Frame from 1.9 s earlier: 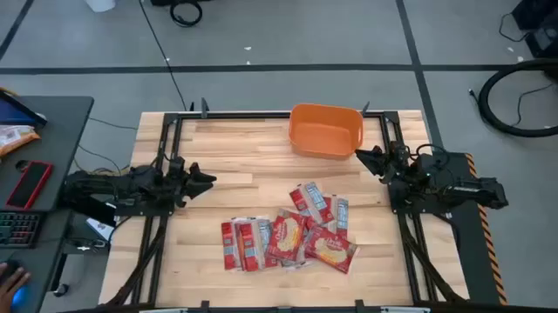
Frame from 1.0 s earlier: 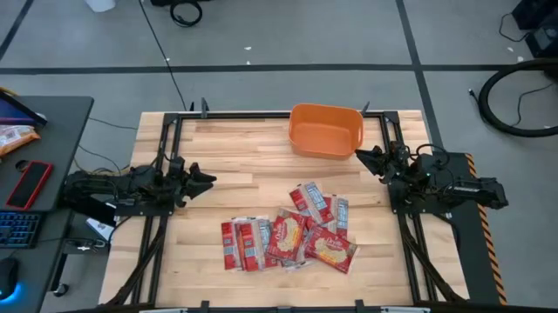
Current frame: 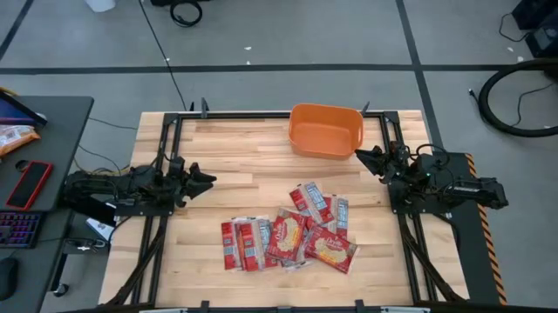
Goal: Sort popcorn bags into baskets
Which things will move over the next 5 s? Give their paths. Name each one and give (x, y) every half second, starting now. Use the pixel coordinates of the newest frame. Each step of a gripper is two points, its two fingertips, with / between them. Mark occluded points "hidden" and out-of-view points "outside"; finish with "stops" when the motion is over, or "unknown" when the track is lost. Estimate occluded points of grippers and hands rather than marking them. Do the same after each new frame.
red popcorn bag: (286, 235) (286, 235) (286, 235) (286, 235) (286, 235) (286, 235) (286, 235) (286, 234) (287, 234) (288, 226) (299, 192)
robot's left gripper: (217, 179)/(214, 185) (216, 179)/(213, 184) (217, 183)/(214, 188) (228, 191)/(224, 198) (241, 226)/(237, 235) (265, 234)/(260, 244) (275, 233)/(267, 239) (279, 229)/(271, 231) (279, 233)/(273, 234) (278, 226)/(277, 227) (288, 192)/(288, 192)

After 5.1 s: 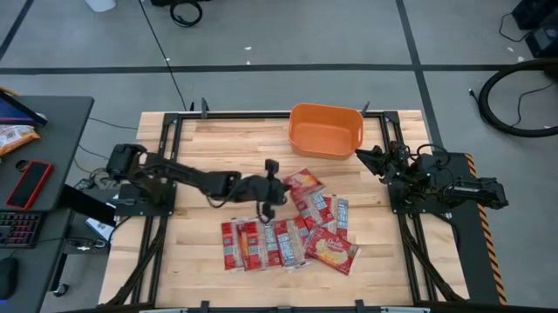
red popcorn bag: (302, 184) (321, 155) (324, 147) (322, 144) stops
red popcorn bag: (263, 243) (263, 243) (263, 243) (263, 243) (263, 243) (263, 243) (263, 243) (263, 243) (265, 244) (264, 235) (287, 201)
robot's left gripper: (293, 186)/(293, 186) (311, 157)/(311, 157) (322, 137)/(322, 137) (318, 136)/(319, 141) (316, 200)/(313, 207) (273, 226)/(271, 232) (250, 238)/(246, 243) (250, 233)/(243, 238) (255, 243)/(251, 246) (250, 232)/(250, 232) (273, 197)/(273, 198)

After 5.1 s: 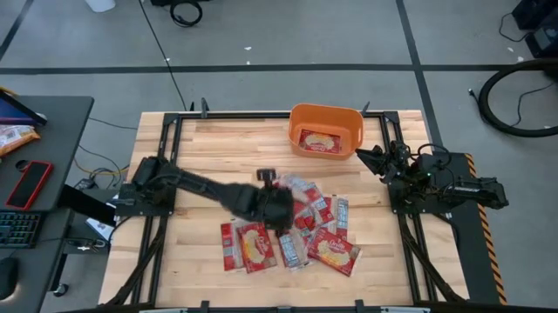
red popcorn bag: (294, 193) (323, 140) (317, 119) (318, 135) stops
red popcorn bag: (256, 247) (256, 247) (256, 247) (256, 247) (256, 247) (257, 247) (260, 246) (263, 246) (269, 245) (261, 235) (289, 197)
robot's left gripper: (281, 190)/(281, 191) (304, 144)/(304, 144) (307, 128)/(308, 129) (318, 163)/(318, 170) (293, 221)/(290, 229) (251, 242)/(246, 249) (241, 240)/(235, 245) (250, 241)/(245, 245) (253, 244)/(253, 244) (254, 230)/(253, 230) (276, 192)/(276, 193)

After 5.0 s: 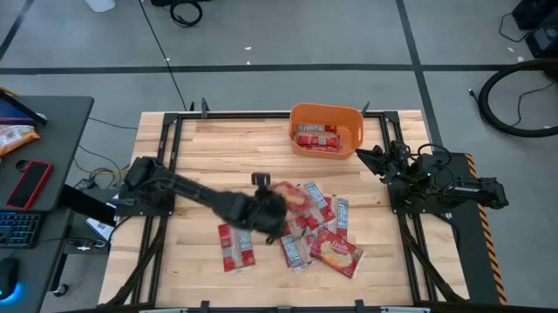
red popcorn bag: (289, 197) (318, 152) (324, 130) (322, 132) (320, 135) stops
red popcorn bag: (297, 242) (297, 242) (297, 242) (297, 242) (297, 242) (297, 242) (297, 242) (297, 242) (298, 241) (297, 233) (302, 209)
robot's left gripper: (276, 192)/(276, 193) (302, 154)/(302, 155) (304, 128)/(304, 128) (304, 126)/(306, 128) (316, 167)/(316, 172) (296, 219)/(294, 224) (289, 236)/(283, 243) (289, 237)/(282, 242) (288, 239)/(284, 242) (284, 231)/(284, 232) (294, 202)/(293, 203)

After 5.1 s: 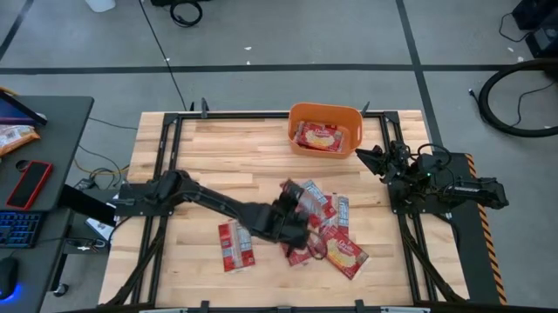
red popcorn bag: (303, 203) (314, 168) (318, 153) (323, 138) (324, 132) stops
red popcorn bag: (312, 204) (312, 204) (312, 204) (312, 204) (312, 204) (312, 204) (313, 204) (312, 202) (312, 200) (312, 195) (317, 173)
robot's left gripper: (295, 193)/(295, 193) (304, 156)/(304, 156) (317, 130)/(317, 131) (314, 110)/(314, 110) (314, 142)/(315, 149) (308, 197)/(306, 204) (307, 202)/(302, 212) (306, 202)/(300, 212) (303, 202)/(302, 205) (303, 196)/(302, 198) (307, 179)/(307, 180)

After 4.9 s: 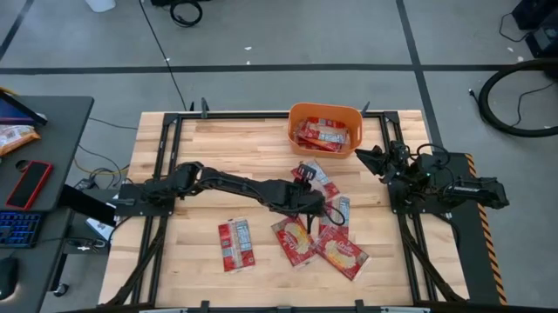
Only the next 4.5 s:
red popcorn bag: (315, 181) (327, 143) (318, 135) stops
red popcorn bag: (295, 240) (295, 240) (295, 240) (295, 240) (295, 240) (295, 240) (295, 237) (303, 199) (311, 152) (316, 124)
robot's left gripper: (306, 184)/(306, 185) (313, 149)/(313, 150) (310, 127)/(312, 132) (316, 186)/(314, 192) (288, 228)/(284, 236) (282, 235)/(276, 241) (281, 232)/(280, 234) (284, 206)/(284, 206) (297, 159)/(297, 159) (302, 128)/(303, 130)

